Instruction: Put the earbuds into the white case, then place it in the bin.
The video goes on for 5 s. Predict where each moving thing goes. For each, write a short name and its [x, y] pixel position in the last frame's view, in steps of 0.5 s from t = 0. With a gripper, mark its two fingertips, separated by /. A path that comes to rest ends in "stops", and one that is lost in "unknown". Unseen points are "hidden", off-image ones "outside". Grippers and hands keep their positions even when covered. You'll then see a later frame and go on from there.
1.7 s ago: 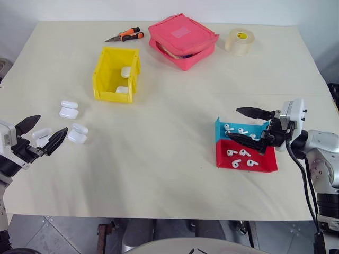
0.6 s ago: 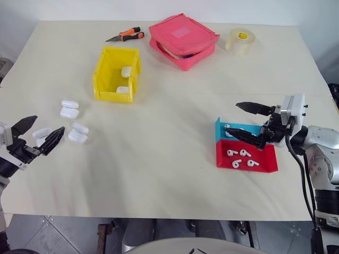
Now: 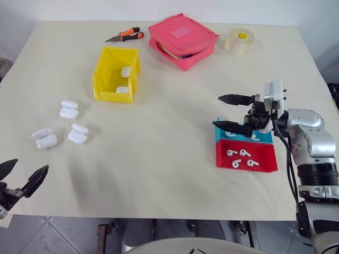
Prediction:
white earbud charging case: [78, 133] [78, 133] [78, 133] [78, 133] [78, 133] [78, 133] [77, 132] [80, 129] [126, 101] [188, 96] [209, 123]
yellow plastic bin: [117, 75] [117, 75] [117, 75] [117, 75] [117, 75] [117, 75] [117, 75] [119, 74] [123, 73] stops
left gripper: [19, 159]/[48, 165] [31, 146]/[59, 155] [43, 133]/[69, 144] [53, 132]/[76, 143] [63, 134]/[83, 145] [70, 129]/[88, 140] [70, 130]/[87, 141] [73, 127]/[90, 139] [119, 99]/[135, 112] [182, 90]/[195, 109] [204, 114]/[215, 138]
right gripper: [218, 98]/[212, 122] [217, 105]/[213, 130] [215, 112]/[213, 139] [216, 116]/[214, 143] [217, 118]/[215, 145] [217, 118]/[214, 144] [217, 117]/[214, 143] [218, 115]/[214, 141] [227, 113]/[219, 139] [239, 117]/[226, 142] [256, 141]/[242, 166]

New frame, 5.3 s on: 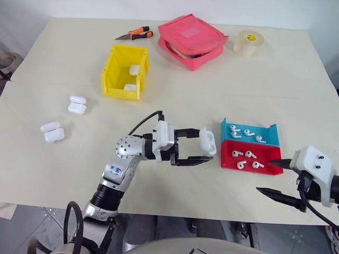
white earbud charging case: [208, 141] [209, 148] [208, 148] [208, 152] [206, 153] [205, 153] [205, 152] [206, 150] [208, 148] stops
white earbud: [257, 165] [257, 165] [257, 165] [257, 165] [257, 165] [257, 165] [258, 165] [258, 157] [251, 134] [225, 130] [210, 135]
left gripper: [204, 133]/[213, 158] [204, 138]/[214, 164] [204, 138]/[213, 164] [203, 141]/[213, 168] [202, 143]/[213, 169] [201, 143]/[212, 169] [200, 142]/[211, 168] [202, 140]/[212, 166] [205, 138]/[213, 164] stops
right gripper: [268, 162]/[256, 188] [268, 165]/[259, 183] [263, 165]/[256, 177] [262, 160]/[256, 172] [259, 157]/[255, 168] [258, 156]/[254, 168] [257, 156]/[253, 167] [255, 154]/[253, 160] [250, 129]/[246, 137] [224, 124]/[219, 134] [209, 129]/[205, 138]

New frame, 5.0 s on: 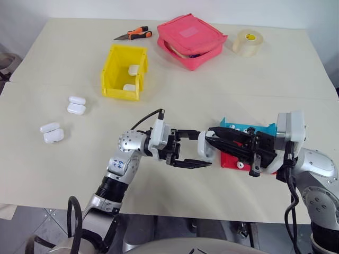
white earbud charging case: [207, 147] [207, 150] [210, 150] [208, 147] [205, 142] [205, 143] [205, 140] [200, 138] [202, 140] [203, 142] [201, 138]
white earbud: [210, 134] [210, 139] [213, 139] [215, 141] [210, 134] [208, 135] [206, 129] [203, 126] [205, 128] [207, 131] [206, 136]
left gripper: [204, 135]/[212, 164] [205, 139]/[212, 167] [207, 139]/[215, 167] [206, 137]/[213, 164] [204, 131]/[211, 158] [203, 132]/[211, 160] [202, 130]/[211, 156] [198, 129]/[208, 155] [200, 130]/[209, 157] [202, 132]/[209, 159] [199, 127]/[206, 154]
right gripper: [209, 129]/[205, 138] [208, 133]/[205, 143] [211, 132]/[208, 143] [213, 135]/[211, 145] [209, 128]/[205, 139] [207, 130]/[204, 140] [204, 123]/[201, 132] [201, 121]/[198, 129] [204, 122]/[200, 131] [206, 125]/[202, 134] [205, 130]/[201, 140]

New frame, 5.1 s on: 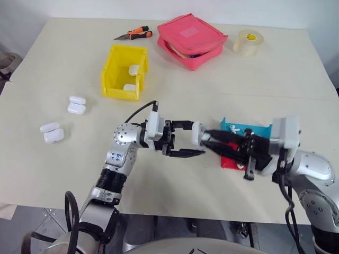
white earbud charging case: [200, 136] [199, 137] [198, 138] [197, 139] [194, 137] [192, 135] [192, 136] [194, 137] [197, 130] [196, 119] [191, 116]
white earbud: [205, 138] [202, 136] [199, 131] [197, 127] [198, 127] [198, 128] [197, 127] [198, 128] [201, 123] [199, 114] [195, 111]
left gripper: [198, 125]/[206, 152] [197, 127]/[205, 153] [195, 128]/[204, 155] [194, 130]/[203, 157] [192, 128]/[201, 155] [190, 126]/[199, 153] [190, 126]/[199, 153] [192, 127]/[201, 155] [195, 121]/[203, 147] [192, 111]/[203, 136] [188, 109]/[200, 131]
right gripper: [204, 132]/[201, 142] [201, 130]/[197, 140] [198, 124]/[194, 134] [196, 121]/[192, 131] [197, 121]/[193, 131] [198, 122]/[194, 131] [197, 121]/[192, 130] [197, 122]/[193, 131] [202, 118]/[197, 132] [221, 112]/[213, 132] [260, 119]/[251, 135]

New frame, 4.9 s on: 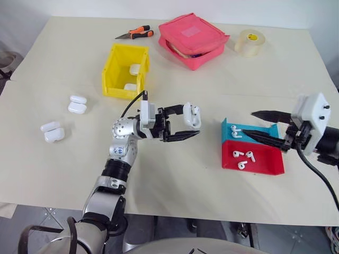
white earbud charging case: [192, 116] [190, 116] [189, 115] [190, 114] [193, 125] [193, 126] [192, 126] [192, 126] [195, 126] [200, 127] [204, 128]
white earbud: [195, 111] [193, 111] [192, 110] [193, 108] [196, 119] [197, 120] [195, 120] [196, 120] [198, 120] [204, 120] [207, 121]
white earbud: hidden [248, 133] [248, 133] [248, 133] [248, 133] [248, 133] [248, 132] [249, 123] [242, 114] [222, 118] [208, 124]
left gripper: [188, 108]/[200, 131] [186, 109]/[199, 131] [185, 108]/[198, 130] [186, 107]/[199, 129] [189, 116]/[201, 140] [190, 118]/[202, 141] [188, 118]/[200, 141] [189, 118]/[201, 141] [191, 118]/[202, 141] [197, 118]/[206, 143] [201, 118]/[209, 144]
right gripper: [251, 114]/[242, 131] [296, 141]/[284, 155] [307, 144]/[295, 158] [265, 112]/[257, 125] [255, 120]/[251, 132] [246, 123]/[242, 135] [246, 125]/[243, 134] [246, 119]/[244, 125] [240, 110]/[237, 117] [221, 114]/[217, 121] [208, 119]/[203, 126]

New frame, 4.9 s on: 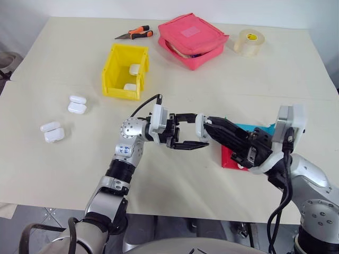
white earbud charging case: [203, 128] [204, 130] [204, 130] [201, 127] [197, 124] [200, 122] [205, 115] [179, 95] [131, 65] [124, 77] [127, 82]
white earbud: [208, 122] [208, 129] [208, 133] [204, 131] [201, 129] [201, 130] hidden hidden hidden hidden hidden
left gripper: [201, 117]/[209, 144] [202, 120]/[210, 146] [202, 121]/[210, 147] [198, 118]/[206, 143] [195, 115]/[202, 139] [198, 113]/[203, 136] [204, 105]/[207, 128] [175, 88]/[183, 107] [123, 63]/[141, 72] [115, 64]/[137, 74] [96, 77]/[118, 97]
right gripper: [208, 117]/[203, 125] [208, 123]/[204, 131] [210, 129]/[206, 137] [220, 129]/[214, 138] [229, 129]/[222, 140] [228, 125]/[224, 133] [214, 120]/[212, 125] [237, 112]/[233, 119] [261, 104]/[250, 123] [262, 95]/[249, 119] [258, 100]/[248, 125]

